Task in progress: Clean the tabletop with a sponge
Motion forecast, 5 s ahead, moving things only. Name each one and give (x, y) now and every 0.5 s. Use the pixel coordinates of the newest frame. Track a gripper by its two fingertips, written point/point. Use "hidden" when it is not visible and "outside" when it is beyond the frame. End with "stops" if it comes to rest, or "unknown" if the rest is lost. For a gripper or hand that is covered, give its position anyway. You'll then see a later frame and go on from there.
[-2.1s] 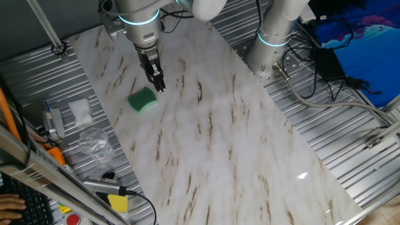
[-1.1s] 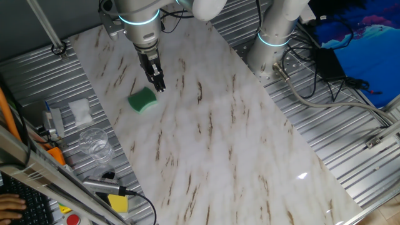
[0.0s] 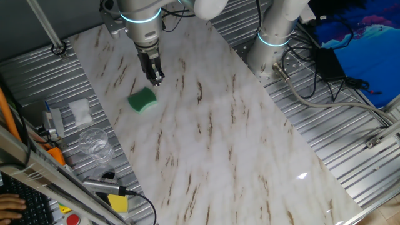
gripper: (158, 88)/(151, 77) (155, 83)/(155, 82) (155, 83)/(155, 83) (154, 83)/(154, 83) (154, 83)/(154, 83) (154, 83)/(154, 83) (154, 83)/(154, 83) (155, 83)/(155, 83) (153, 83)/(153, 83) (141, 80)/(141, 80) (135, 80)/(135, 80)

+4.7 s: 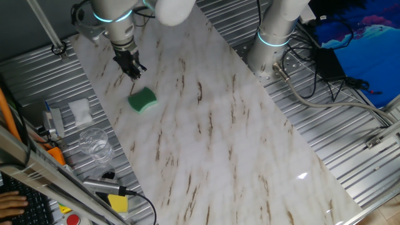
gripper: (134, 80)/(134, 80) (136, 78)/(136, 78) (136, 78)/(136, 78) (135, 79)/(135, 79) (135, 79)/(135, 79) (130, 76)/(130, 76) (119, 81)/(119, 81) (122, 85)/(122, 85) stops

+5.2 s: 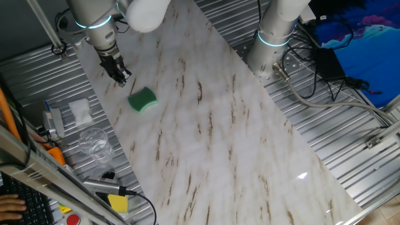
gripper: (122, 85)/(122, 85) (122, 85)/(122, 85) (122, 85)/(122, 85) (122, 85)/(122, 85) (122, 85)/(122, 85) (123, 85)/(123, 85) (123, 85)/(123, 85) (125, 93)/(125, 93) (128, 97)/(128, 97) (132, 96)/(132, 96) (138, 96)/(133, 93)

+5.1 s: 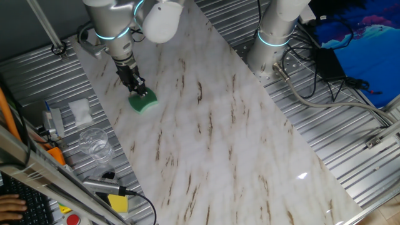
green sponge: (143, 101) (143, 100) (142, 100) (142, 101) (144, 105) (145, 109) (146, 109) stops
gripper: (141, 97)/(132, 91) (141, 97)/(133, 92) (137, 96)/(135, 95) (137, 99)/(137, 98) (140, 104)/(140, 103) (142, 105)/(141, 104) (141, 105)/(141, 104) (141, 105)/(141, 104) (142, 105)/(141, 104) (142, 105)/(141, 104) (143, 107)/(143, 107)

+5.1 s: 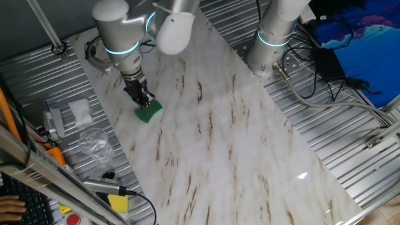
green sponge: (149, 111) (151, 115) (155, 121) (159, 127) (161, 130) (161, 131) (161, 131) (161, 131) (161, 131) (161, 131) (168, 139)
gripper: (144, 108)/(143, 108) (147, 112)/(147, 112) (150, 118)/(150, 118) (154, 123)/(154, 123) (157, 128)/(157, 127) (157, 129)/(157, 128) (157, 129)/(157, 128) (157, 129)/(157, 128) (157, 129)/(157, 129) (157, 129)/(157, 128) (162, 136)/(162, 136)

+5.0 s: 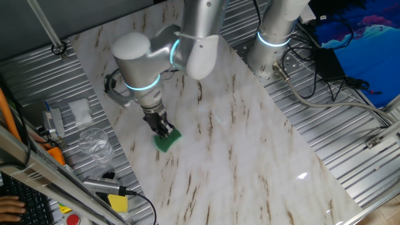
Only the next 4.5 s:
green sponge: (168, 139) (170, 145) (169, 140) (167, 136) (166, 134) (165, 132) stops
gripper: (164, 137)/(163, 137) (166, 143)/(166, 143) (165, 135)/(164, 135) (162, 132)/(162, 131) (161, 128)/(160, 128) stops

